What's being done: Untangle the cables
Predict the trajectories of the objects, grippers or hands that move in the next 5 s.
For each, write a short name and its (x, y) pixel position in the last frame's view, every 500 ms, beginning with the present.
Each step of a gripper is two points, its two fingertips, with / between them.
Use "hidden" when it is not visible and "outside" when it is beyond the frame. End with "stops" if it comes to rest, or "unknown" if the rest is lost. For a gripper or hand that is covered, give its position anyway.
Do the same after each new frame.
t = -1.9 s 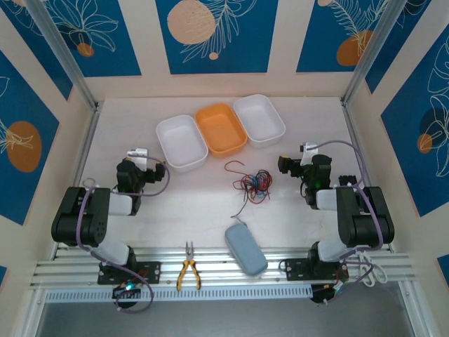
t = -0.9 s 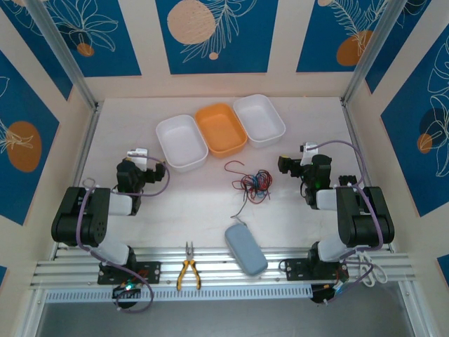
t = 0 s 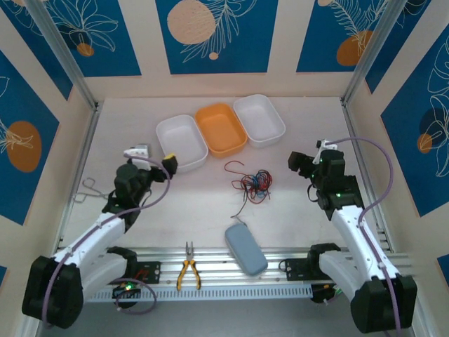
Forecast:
red cable: (250, 176) (250, 176) (250, 176) (249, 176) (248, 173) (249, 170) (242, 173) (243, 167) (244, 162) (245, 156) (246, 150)
red cable: (257, 186) (257, 186) (257, 186) (256, 186) (257, 185) (255, 183) (247, 184) (249, 184) (251, 183) (254, 184) (260, 186)
red cable: (255, 189) (255, 189) (255, 189) (255, 189) (255, 190) (250, 191) (239, 191) (243, 191) (247, 190) (252, 190) (250, 192)
black cable: (255, 188) (255, 188) (255, 188) (255, 188) (259, 184) (264, 180) (255, 182) (256, 181) (256, 180) (257, 180) (259, 184)
blue cable: (259, 186) (259, 186) (259, 186) (259, 186) (260, 186) (255, 183) (245, 180) (247, 179) (249, 177) (252, 178) (258, 190)
robot's left gripper: (147, 154)/(171, 155) (208, 163)/(226, 173) (225, 175)/(237, 185) (235, 183)/(237, 184) (237, 172)/(237, 172) (231, 163)/(231, 164) (232, 163)/(232, 163) (236, 158)/(236, 158) (238, 146)/(238, 147) (236, 134)/(237, 134) (234, 122)/(235, 122)
robot's right gripper: (296, 155)/(317, 160) (271, 182)/(284, 185) (263, 180)/(277, 185) (260, 181)/(273, 185) (270, 183)/(280, 187) (281, 184)/(291, 189) (278, 177)/(290, 183) (257, 179)/(270, 183) (260, 188)/(271, 191) (270, 187)/(278, 190) (287, 191)/(292, 194)

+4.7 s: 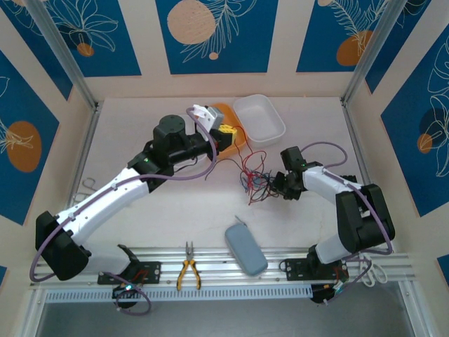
red cable: (247, 154) (246, 148) (250, 148) (251, 148) (246, 143) (242, 141) (242, 139) (241, 138) (237, 136) (219, 130) (202, 124)
red cable: (256, 192) (246, 192) (243, 191) (242, 192) (240, 192) (239, 194) (239, 196) stops
blue cable: (254, 183) (260, 194) (261, 195) (261, 196) stops
robot's left gripper: (236, 132)/(236, 132) (235, 120)/(235, 121) (245, 121)/(246, 122) (249, 121)/(250, 121) (242, 116)/(242, 116) (229, 109)/(229, 110) (229, 106)/(230, 107) (232, 107)/(232, 108) (227, 106)/(228, 106) (192, 98)/(192, 98) (169, 92)/(169, 92)
robot's right gripper: (276, 190)/(283, 193) (291, 192)/(297, 195) (285, 176)/(296, 181) (258, 183)/(273, 186) (260, 180)/(274, 183) (268, 185)/(281, 189) (258, 175)/(271, 176) (243, 174)/(255, 172) (249, 166)/(250, 165) (268, 173)/(268, 173) (275, 179)/(275, 179)

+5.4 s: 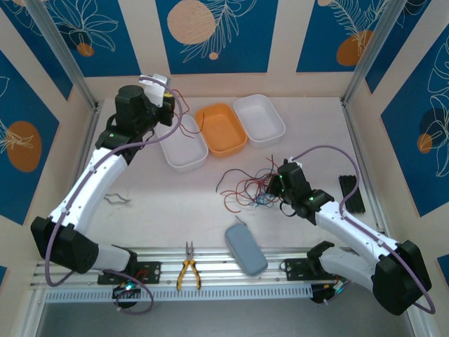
red cable: (187, 119) (182, 128) (184, 142) (186, 149) (185, 150) stops
red cable: (261, 179) (261, 179) (261, 178) (261, 178) (261, 178) (261, 177) (260, 174) (258, 164) (255, 150) (253, 145) (247, 151)
robot's left gripper: (171, 97)/(171, 97) (168, 107)/(169, 107) (177, 124)/(178, 124) (185, 132)/(185, 132) (182, 134)/(183, 134) (173, 125)/(188, 130) (164, 121)/(187, 127) (199, 157)/(214, 165) (229, 176)/(238, 183) (239, 178)/(239, 178) (234, 163)/(235, 164)
robot's right gripper: (275, 180)/(275, 181) (273, 179)/(273, 179) (273, 179)/(273, 179) (273, 180)/(273, 180) (272, 180)/(272, 180) (272, 177)/(272, 177) (271, 174)/(271, 174) (267, 158)/(267, 158) (262, 146)/(262, 146) (262, 141)/(262, 141) (272, 153)/(272, 153)

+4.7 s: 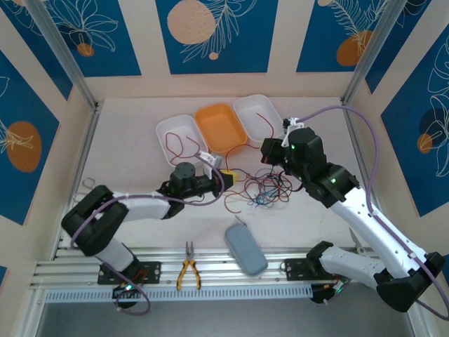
red cable: (252, 144) (243, 156) (230, 156) (208, 143) (186, 129) (181, 128) (180, 137) (181, 144) stops
robot's left gripper: (237, 175)/(237, 176) (231, 162)/(231, 162) (225, 157)/(225, 157) (201, 140)/(201, 140) (173, 123)/(173, 123) (171, 119)/(171, 119) (170, 127)/(171, 128) (178, 138)/(178, 138) (184, 141)/(185, 141) (190, 150)/(190, 150) (186, 149)/(195, 150)
robot's right gripper: (266, 142)/(266, 142) (266, 164)/(266, 164) (242, 171)/(248, 173) (245, 164)/(260, 170) (253, 166)/(273, 173) (254, 167)/(274, 175) (255, 168)/(275, 176) (259, 168)/(280, 177) (263, 170)/(284, 179) stops

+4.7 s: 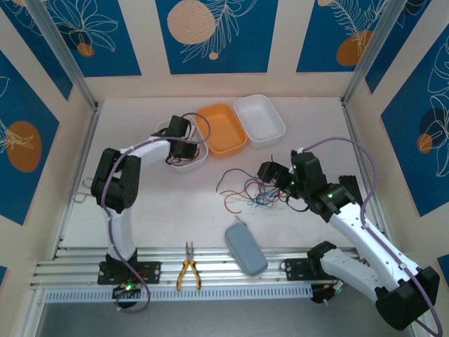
red cable: (265, 190) (265, 190) (265, 190) (265, 190) (265, 190) (265, 190) (265, 190) (263, 185) (249, 169) (239, 154) (239, 139)
red cable: (237, 199) (237, 199) (237, 199) (237, 199) (237, 199) (237, 199) (237, 199) (236, 199) (233, 200) (230, 200) (225, 202)
black cable: (263, 187) (263, 187) (263, 187) (263, 187) (263, 187) (263, 187) (263, 187) (262, 186) (258, 185) (255, 185) (251, 184)
blue cable: (263, 199) (263, 199) (263, 199) (263, 199) (263, 199) (263, 199) (263, 198) (262, 197) (255, 194) (248, 193) (245, 194)
robot's left gripper: (190, 152)/(191, 152) (182, 138)/(195, 140) (169, 139)/(192, 142) (162, 158)/(184, 159) (165, 168)/(185, 167) (170, 168)/(189, 167) (172, 169)/(190, 168) (174, 167)/(192, 166) (192, 162)/(208, 168) (220, 163)/(231, 176) (231, 158)/(240, 171)
robot's right gripper: (263, 170)/(285, 179) (264, 172)/(286, 182) (254, 180)/(278, 187) (243, 179)/(267, 182) (263, 175)/(279, 179) (273, 185)/(283, 188) (274, 189)/(277, 189) (264, 176)/(264, 176) (247, 155)/(247, 155) (240, 142)/(240, 142) (246, 124)/(246, 124)

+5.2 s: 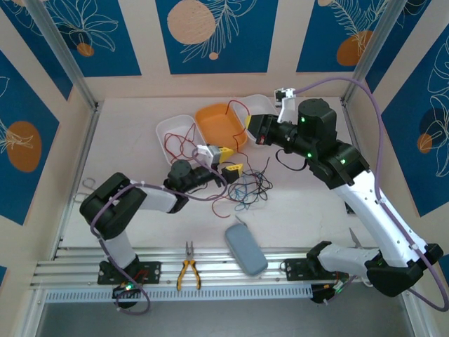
red cable: (239, 133) (230, 127) (230, 127) (234, 132) (221, 140) (218, 143) (218, 153) (206, 159) (191, 153) (182, 144) (180, 133)
robot's left gripper: (233, 153)/(242, 165) (239, 140)/(248, 151) (230, 159)/(238, 175) (218, 150)/(229, 167) (204, 138)/(222, 150) (204, 134)/(220, 144) (208, 135)/(209, 136) (199, 134)/(200, 134) (170, 124)/(171, 124) (168, 124)/(168, 124) (168, 111)/(169, 111)
robot's right gripper: (248, 119)/(248, 119) (248, 116)/(248, 116) (252, 116)/(252, 116) (247, 117)/(247, 117) (241, 120)/(241, 120) (235, 122)/(236, 122) (236, 139)/(236, 139) (216, 161)/(222, 163) (221, 177)/(227, 178) (234, 169)/(245, 171) (253, 169)/(267, 173)

